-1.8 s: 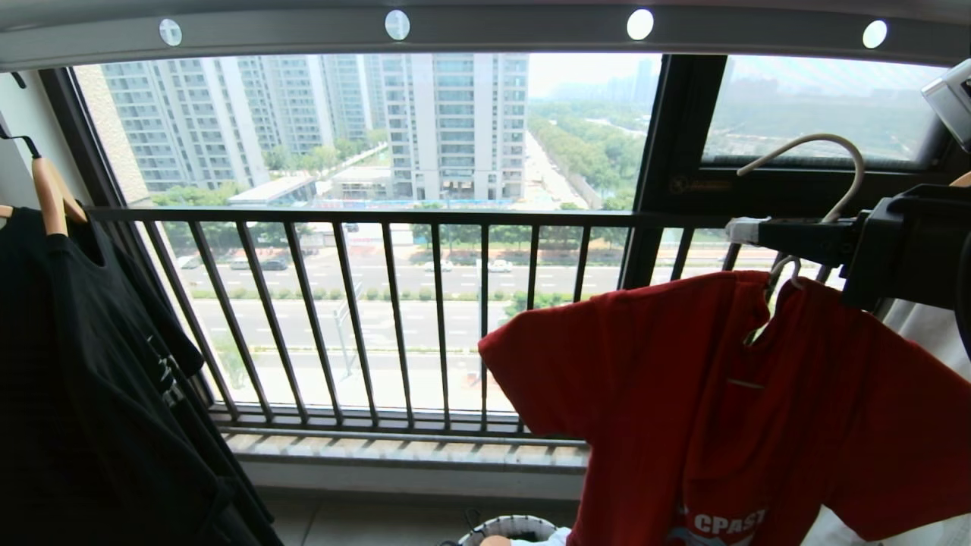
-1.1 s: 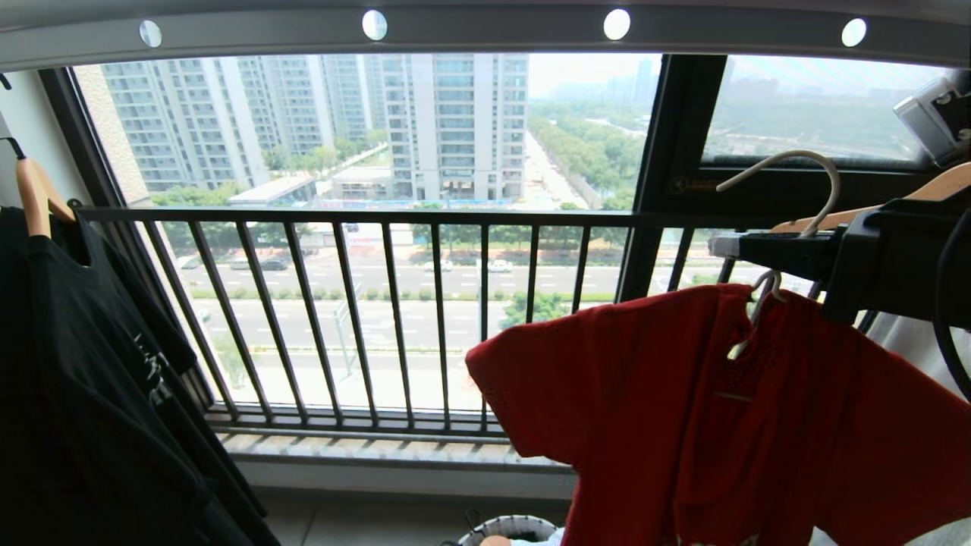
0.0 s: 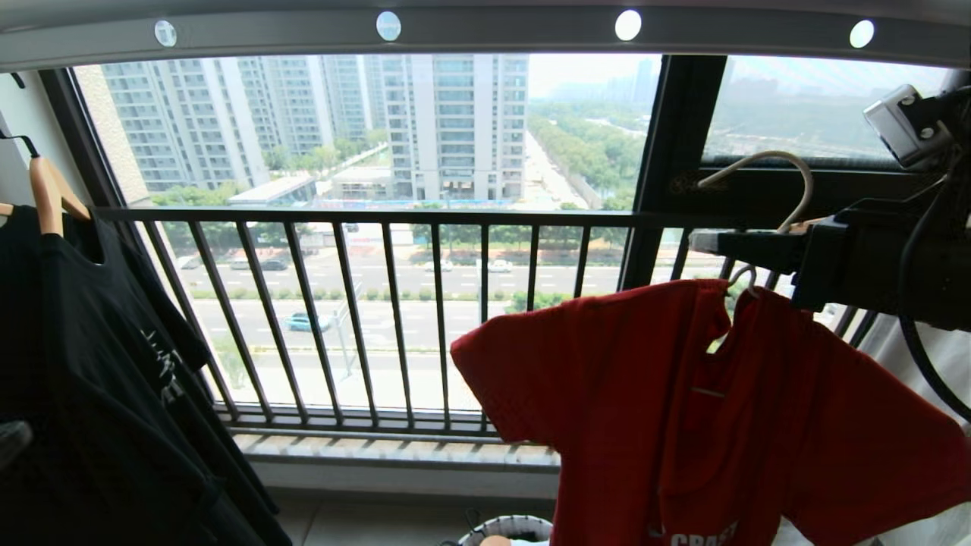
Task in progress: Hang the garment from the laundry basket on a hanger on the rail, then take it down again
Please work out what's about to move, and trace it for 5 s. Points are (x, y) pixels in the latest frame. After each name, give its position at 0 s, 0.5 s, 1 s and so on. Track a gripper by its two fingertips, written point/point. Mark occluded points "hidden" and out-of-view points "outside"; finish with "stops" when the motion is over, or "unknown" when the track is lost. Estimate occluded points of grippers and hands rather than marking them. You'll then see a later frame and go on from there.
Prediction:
red T-shirt: (701, 420) (663, 420) (640, 431) (627, 437) (615, 442) (608, 445) (610, 442) (609, 438) (602, 431) (589, 422) (601, 420)
white wire hanger: (728, 305) (681, 311) (637, 326) (621, 327) (610, 325) (605, 323) (612, 318) (611, 319) (607, 323) (610, 315) (614, 309)
robot's left gripper: (30, 423)/(34, 424) (371, 305)/(373, 306) (495, 372)/(498, 374) (498, 367)/(552, 390) (492, 372)/(575, 409) (485, 356)/(574, 389) (497, 349)/(537, 364) (506, 336)/(511, 338) (442, 264)/(447, 264) (415, 273)/(419, 273) (427, 299)/(430, 299)
robot's right gripper: (697, 236)/(700, 236) (656, 243)/(659, 243) (609, 260)/(613, 260) (585, 258)/(590, 258) (573, 262)/(578, 262) (568, 264)/(573, 264) (573, 258)/(578, 258) (574, 261)/(579, 261) (579, 268)/(584, 268) (592, 259)/(597, 259) (600, 253)/(605, 253)

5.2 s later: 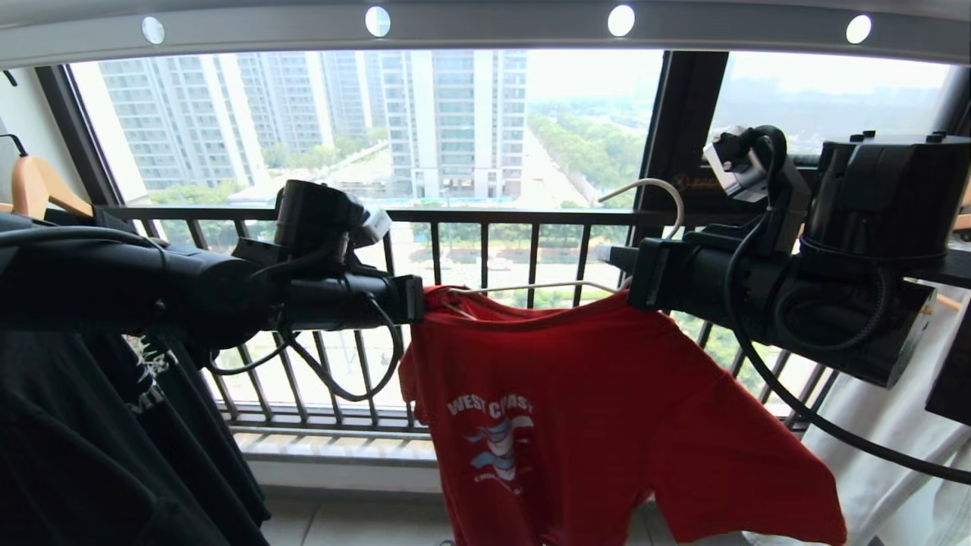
white wire hanger: (621, 303) (624, 290) (624, 288) (609, 274) (593, 260) (580, 248) (571, 242) (562, 235) stops
robot's left gripper: (428, 304)/(431, 304) (426, 308)/(428, 307) (439, 308)/(442, 307) (472, 345)/(475, 344) (497, 345)/(500, 345) (525, 383)/(529, 384) (527, 442)/(530, 443) (546, 431)/(550, 432) (568, 460)/(572, 462) (532, 492)/(535, 494) (519, 533)/(522, 536)
robot's right gripper: (605, 248)/(610, 248) (617, 230)/(622, 231) (616, 229)/(621, 230) (613, 215)/(618, 216) (609, 179)/(613, 181) (594, 169)/(598, 171) (600, 159)/(605, 161) (598, 149)/(602, 152) (598, 142)/(602, 145) stops

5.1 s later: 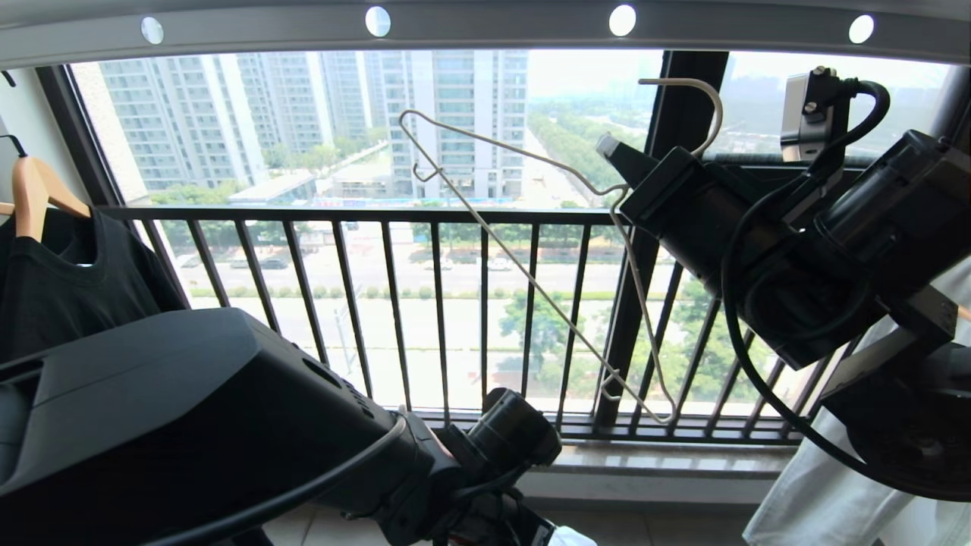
red T-shirt: hidden (502, 540) (489, 519) (487, 508) (488, 503) (491, 498) (500, 507) (499, 520) (499, 533) stops
white wire hanger: (569, 231) (573, 243) (612, 251) (634, 259) (648, 267) (662, 275) (668, 283) (669, 284) (669, 284) (670, 283) (691, 282)
robot's left gripper: (524, 526)/(527, 529) (533, 505)/(537, 507) (504, 457)/(508, 459) (522, 431)/(525, 432) (506, 406)/(509, 407) (506, 411)/(509, 412) (505, 419)/(508, 420) (497, 423)/(513, 429) (482, 416)/(523, 433) (492, 408)/(510, 414) (486, 339)/(488, 339)
robot's right gripper: (604, 143)/(607, 146) (601, 156)/(604, 159) (625, 168)/(630, 169) (641, 178)/(646, 179) (649, 182)/(654, 183) (651, 200)/(656, 200) (650, 215)/(655, 215) (651, 215)/(656, 214) (651, 215)/(656, 215) (652, 214)/(657, 213) (665, 209)/(670, 209)

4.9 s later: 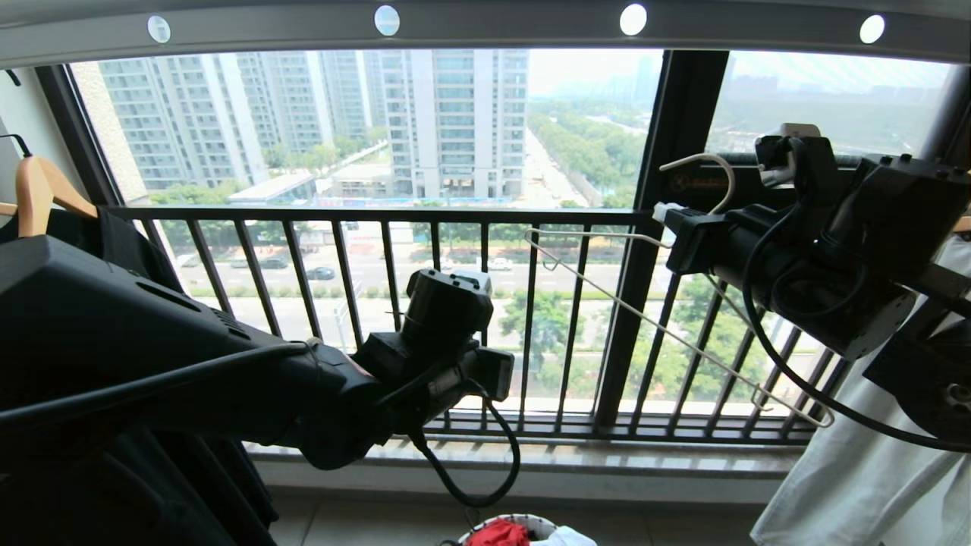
white wire hanger: (686, 282) (723, 283) (793, 251) (862, 218) (868, 210) (862, 209) (848, 216) (848, 222) (862, 218) (845, 211) (827, 205)
robot's left gripper: (492, 353)/(494, 353) (431, 253)/(434, 253) (374, 172)/(377, 172) (283, 83)/(287, 81) (244, 53)/(248, 51) (218, 33)/(221, 30) (214, 31)/(217, 28) (217, 34)/(221, 31) (237, 53)/(241, 51) (302, 112)/(306, 110) (209, 183)/(213, 182)
robot's right gripper: (662, 209)/(667, 208) (690, 205)/(696, 205) (788, 152)/(795, 153) (853, 102)/(861, 103) (871, 89)/(880, 90) (838, 115)/(846, 116) (820, 133)/(828, 134) (804, 126)/(870, 128) (854, 113)/(967, 115) outside outside

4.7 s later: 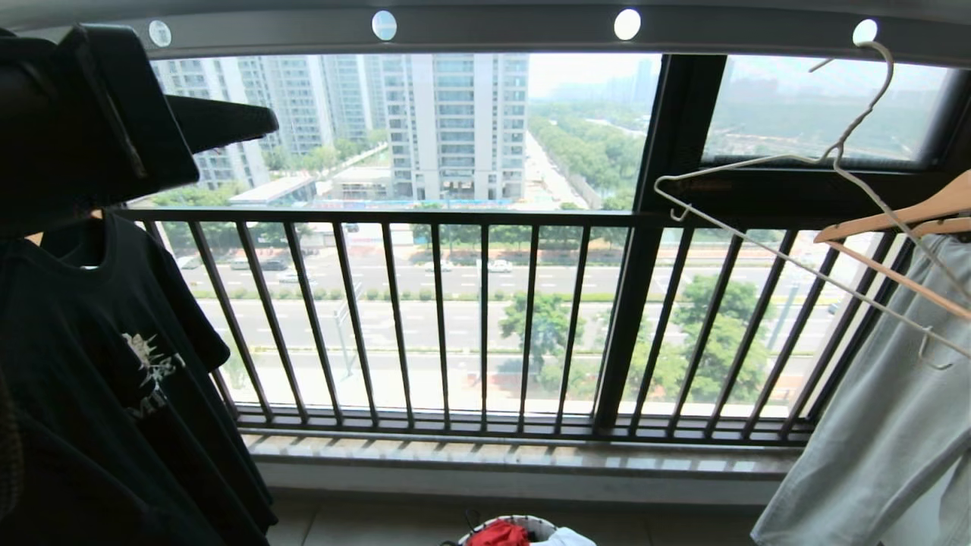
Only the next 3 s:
white wire hanger: (837, 208) (819, 203) (815, 197) (813, 197) (822, 199) (828, 202) (833, 205)
robot's left gripper: (273, 118)/(277, 116) (115, 247)/(118, 246) outside outside outside outside outside

